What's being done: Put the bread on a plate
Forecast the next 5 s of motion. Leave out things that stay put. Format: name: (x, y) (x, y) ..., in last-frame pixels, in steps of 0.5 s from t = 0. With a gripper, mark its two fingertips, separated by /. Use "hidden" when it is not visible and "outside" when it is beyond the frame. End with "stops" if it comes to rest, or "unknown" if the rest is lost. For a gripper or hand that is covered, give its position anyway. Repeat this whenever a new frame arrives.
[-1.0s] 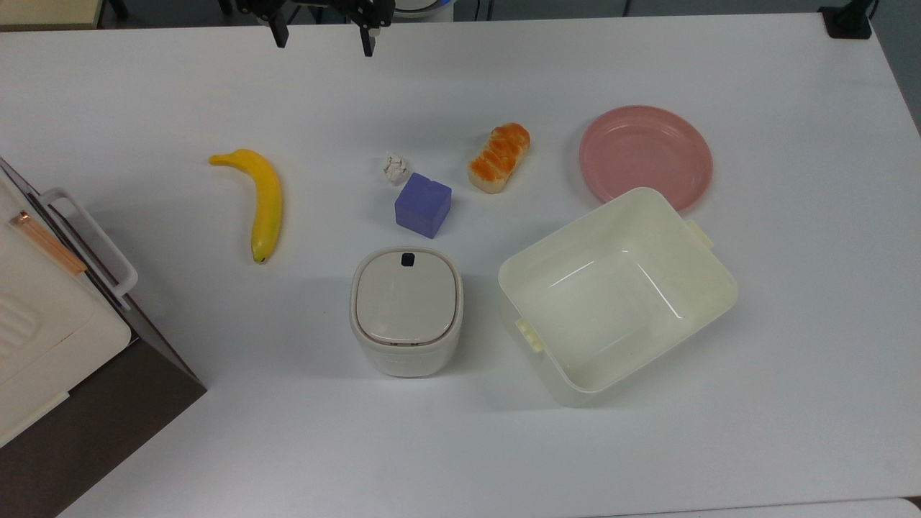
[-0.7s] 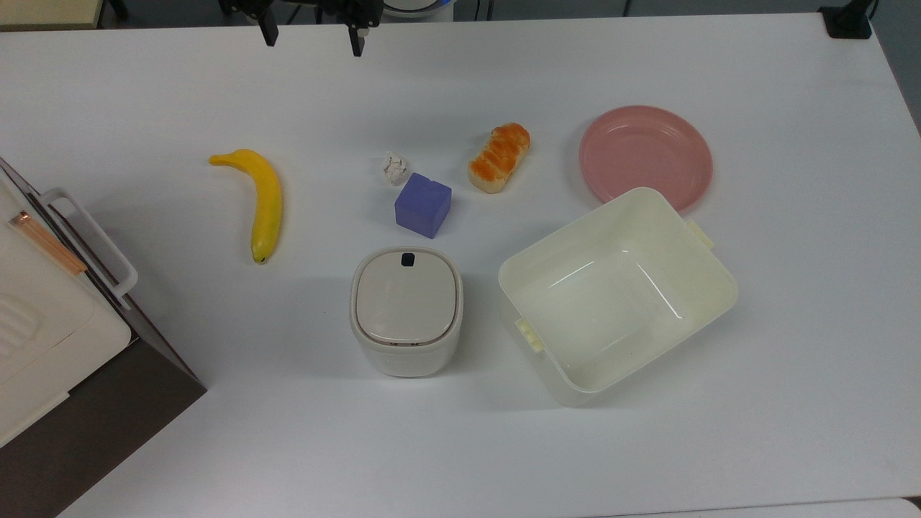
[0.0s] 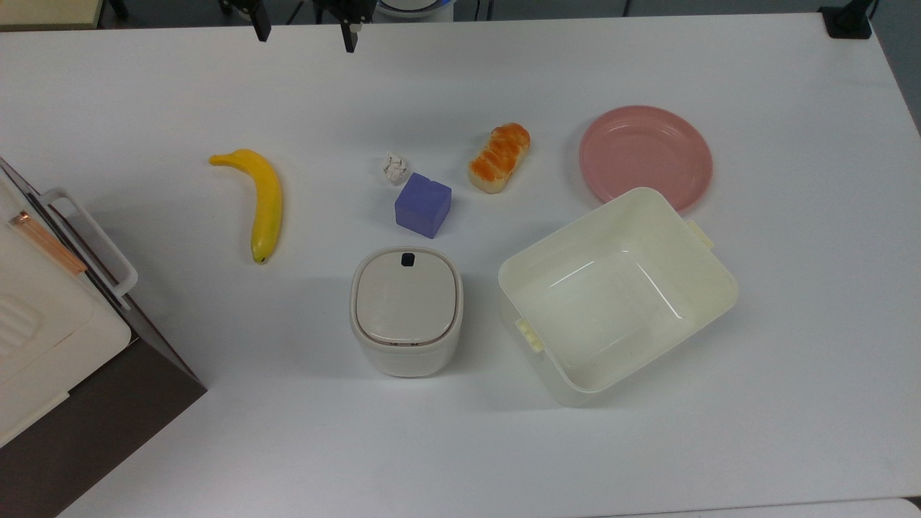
bread roll: (499, 157) (499, 157) (499, 157) (499, 157) (499, 157) (499, 157) (499, 157) (499, 157) (499, 157) (497, 157) (591, 133)
gripper: (270, 36)/(349, 45) (270, 36)/(349, 45) (280, 51)/(358, 57) (302, 73)/(378, 77) (361, 88)/(431, 94) (435, 94)/(498, 100) (457, 126)/(516, 136) (457, 128)/(515, 140) (468, 153)/(522, 163) (485, 164)/(504, 167) (581, 133)/(608, 135)

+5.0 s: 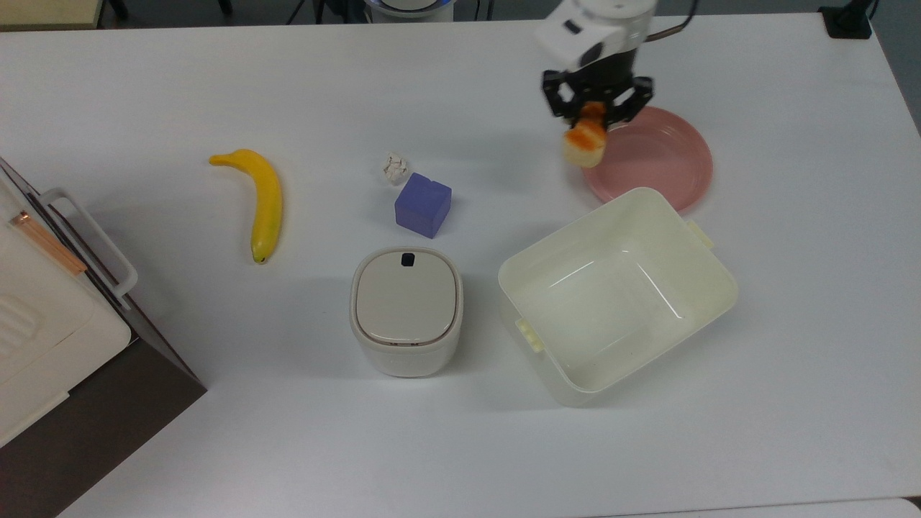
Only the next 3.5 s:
bread roll: (589, 132) (631, 153) (640, 163) stops
gripper: (575, 135)/(602, 137) (615, 135)/(663, 142) (594, 113)/(654, 123) (448, 64)/(516, 72) (267, 19)/(346, 25) (265, 30)/(343, 41) (285, 54)/(362, 63) (286, 56)/(363, 65)

